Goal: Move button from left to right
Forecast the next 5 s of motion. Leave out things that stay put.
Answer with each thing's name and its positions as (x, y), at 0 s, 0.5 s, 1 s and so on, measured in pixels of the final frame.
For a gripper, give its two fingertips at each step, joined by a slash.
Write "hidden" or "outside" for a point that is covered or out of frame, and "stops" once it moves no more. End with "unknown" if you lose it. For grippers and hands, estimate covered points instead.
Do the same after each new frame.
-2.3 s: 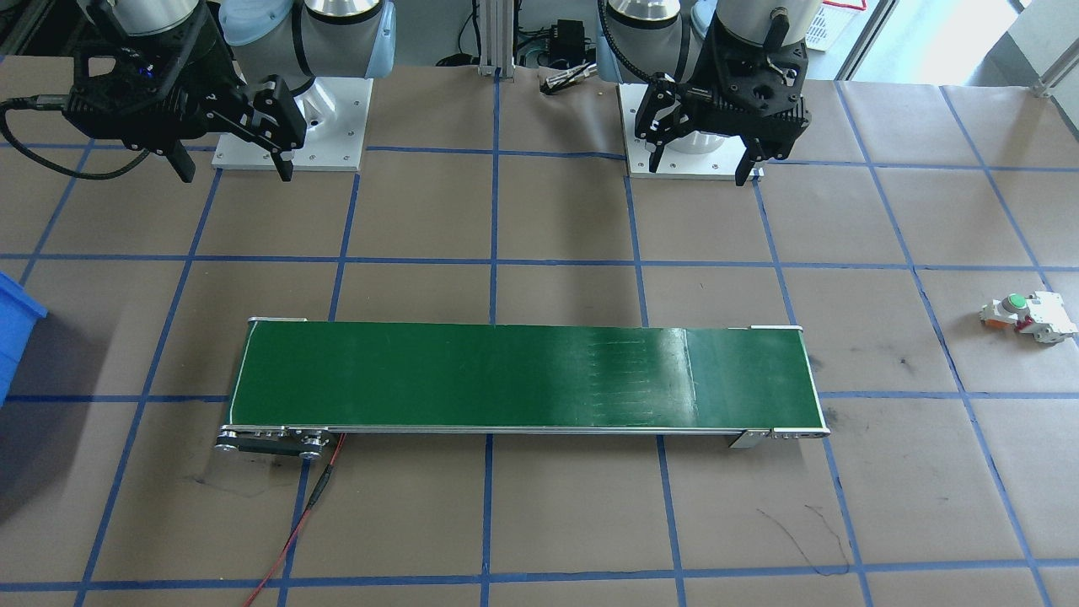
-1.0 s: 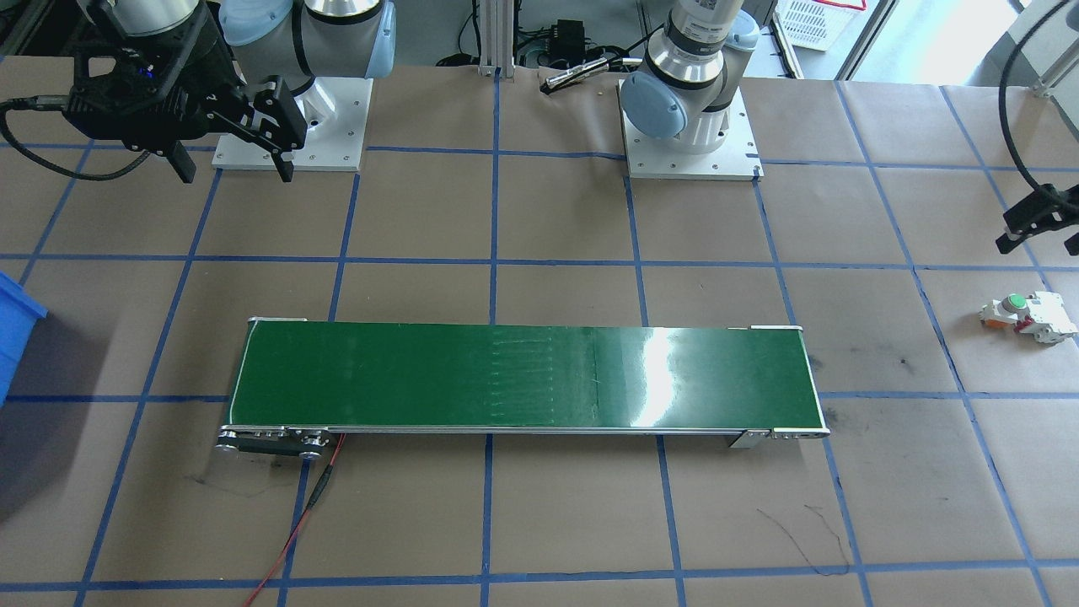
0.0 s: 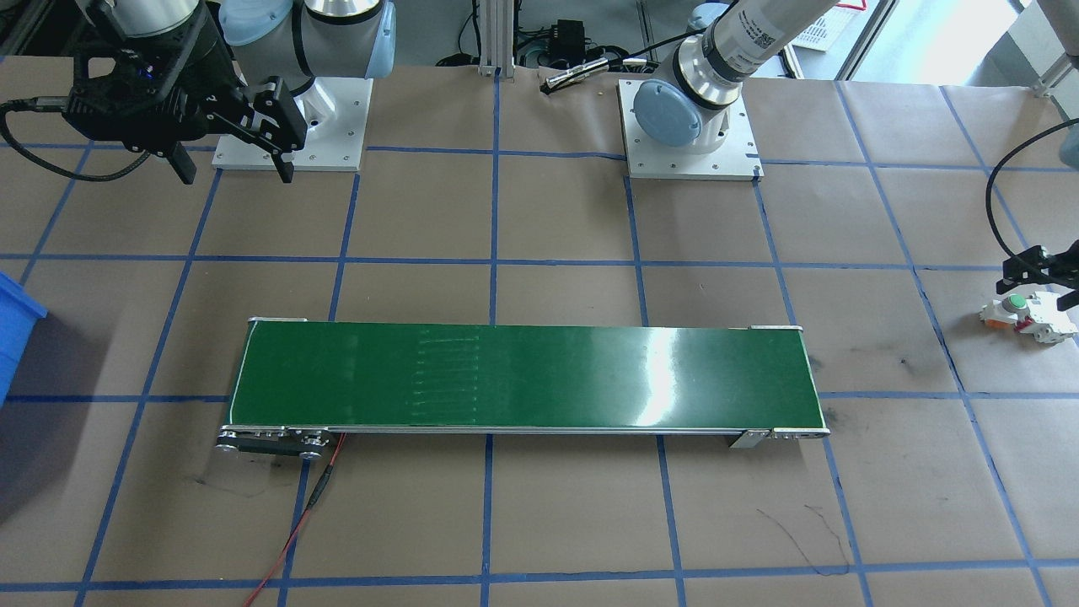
green push button with white and orange base: (1003, 312) (1003, 312) (1003, 312) (1003, 312) (1002, 305) (1002, 299) (1000, 291) (994, 280) (892, 314) (847, 339) (818, 358)
right gripper: (1000, 292)/(1060, 309) (984, 299)/(1037, 319) (974, 302)/(1023, 324) (971, 302)/(1020, 323) (976, 300)/(1018, 317) (980, 298)/(1016, 310) (981, 292)/(1014, 301) (975, 279)/(1012, 287) (872, 313)/(912, 318) (829, 338)/(867, 342) (801, 358)/(836, 362)

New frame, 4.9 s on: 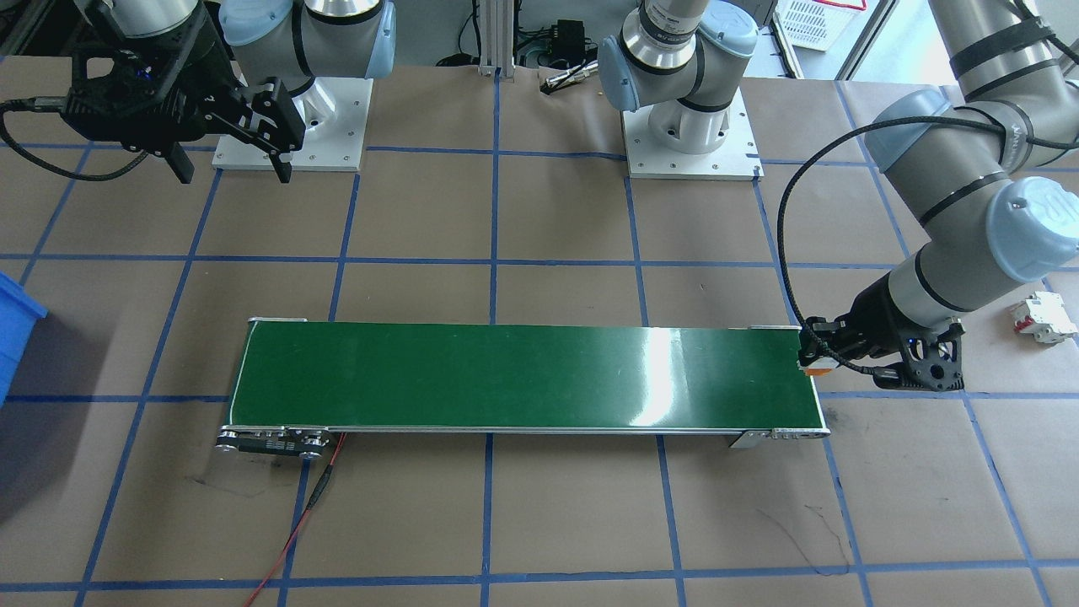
green push button with white and orange base: (819, 357) (807, 365) (788, 369) (759, 367) (719, 367) (678, 366) (637, 366) (596, 366) (554, 365) (513, 364) (472, 364)
left gripper: (185, 182)/(285, 182) (185, 182)/(285, 182) (185, 182)/(285, 182) (191, 194)/(288, 193) (210, 238)/(300, 233) (228, 281)/(311, 273) (252, 326)/(330, 317) (276, 358)/(355, 353) (286, 360)/(365, 356) (297, 362)/(375, 359) (317, 360)/(393, 359)
right gripper: (803, 357)/(838, 361) (792, 365)/(825, 369) (775, 366)/(807, 371) (756, 349)/(792, 353) (745, 301)/(797, 304) (735, 253)/(802, 254) (729, 219)/(806, 218) (730, 214)/(806, 210) (730, 209)/(806, 203) (731, 203)/(807, 197) (736, 199)/(815, 192)

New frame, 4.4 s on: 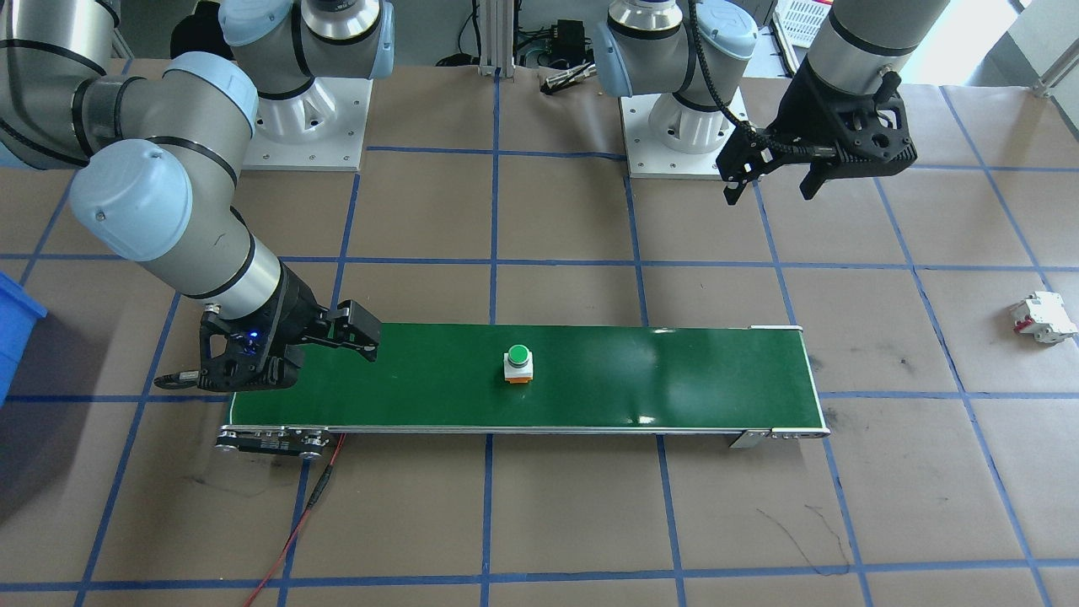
green push button with white and orange base: (518, 364) (477, 364) (434, 364) (391, 364) (347, 364) (241, 365) (120, 366) hidden hidden hidden hidden
left gripper: (295, 363)/(373, 359) (314, 360)/(391, 359) (324, 361)/(391, 361) (324, 364)/(375, 364) (324, 367)/(359, 367) (223, 367)/(260, 369) (99, 366)/(142, 370) outside outside outside outside
right gripper: (730, 204)/(806, 197) (736, 199)/(814, 193) (740, 198)/(819, 191) (743, 199)/(821, 191) (746, 200)/(824, 192) (747, 207)/(825, 198) (747, 216)/(826, 206) (749, 221)/(827, 211) (752, 225)/(829, 215) (749, 231)/(827, 222) (739, 235)/(819, 228)

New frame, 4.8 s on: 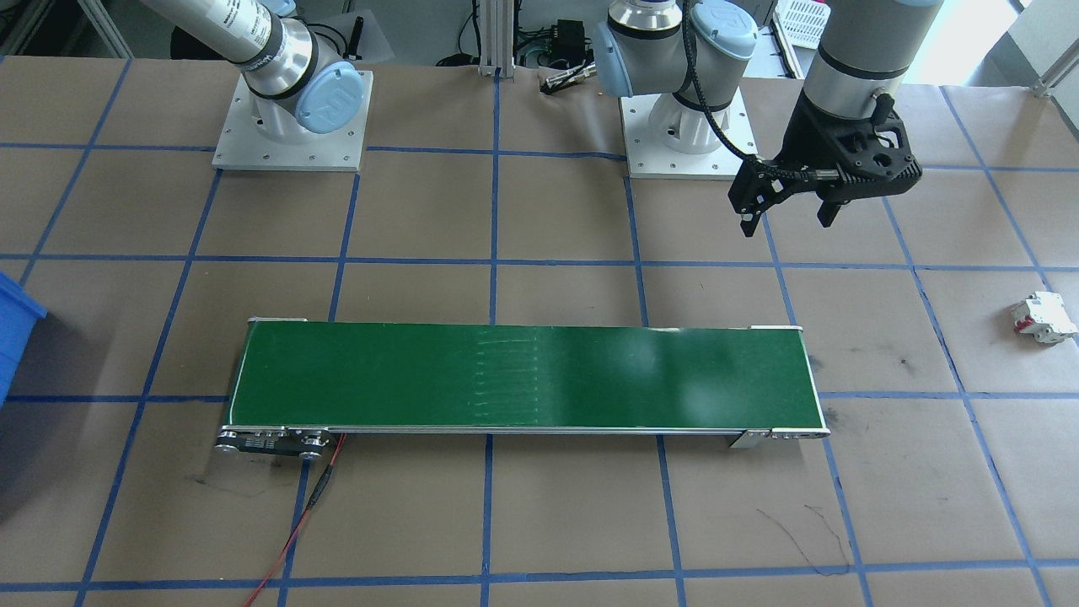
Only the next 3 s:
left gripper: outside outside outside (4, 195)/(25, 193) (101, 182)/(151, 179) (199, 169)/(277, 165) (265, 160)/(362, 155)
right gripper: (747, 234)/(826, 226) (726, 235)/(808, 230) (706, 236)/(790, 235) (686, 236)/(772, 239) stops

